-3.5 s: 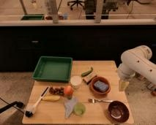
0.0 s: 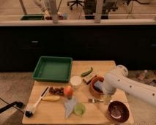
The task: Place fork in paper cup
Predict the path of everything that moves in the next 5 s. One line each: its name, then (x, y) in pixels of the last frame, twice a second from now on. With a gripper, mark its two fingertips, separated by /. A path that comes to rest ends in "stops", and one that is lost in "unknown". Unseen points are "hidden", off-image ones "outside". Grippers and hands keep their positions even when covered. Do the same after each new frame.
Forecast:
metal fork: (100, 101) (100, 101) (100, 101) (100, 101) (100, 101) (100, 101) (100, 101) (100, 101) (100, 101) (101, 103) (101, 104)
robot's right gripper: (105, 104)/(101, 86) (103, 106)/(99, 89) (102, 108)/(98, 90) (102, 108)/(98, 90) (103, 112)/(97, 94) (101, 114)/(95, 97) (101, 112)/(98, 95) (101, 112)/(98, 95) (101, 110)/(98, 96) (100, 111)/(98, 97) (100, 106)/(99, 101)

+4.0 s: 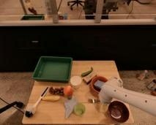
metal fork: (100, 101) (101, 103) (101, 104) (101, 105) (101, 105) (101, 105) (101, 105) (101, 105) (101, 105) (101, 106) (101, 107)
robot's right gripper: (101, 110)/(98, 96) (100, 111)/(98, 97) (100, 106)/(99, 101) (99, 103)/(99, 102) (99, 102)/(99, 98) (100, 110)/(97, 95) (101, 113)/(97, 95) (101, 114)/(98, 97) (101, 113)/(98, 101) (99, 107)/(99, 105) (100, 107)/(99, 106)

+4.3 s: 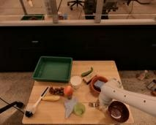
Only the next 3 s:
metal fork: (101, 105) (101, 106) (101, 105) (100, 102) (100, 101) (100, 100) (100, 99)
robot's right gripper: (100, 109)/(99, 103) (99, 107)/(99, 106) (100, 105)/(99, 103) (98, 101)/(98, 100) (97, 100)/(97, 99) (97, 99)/(97, 98) (98, 99)/(98, 97)

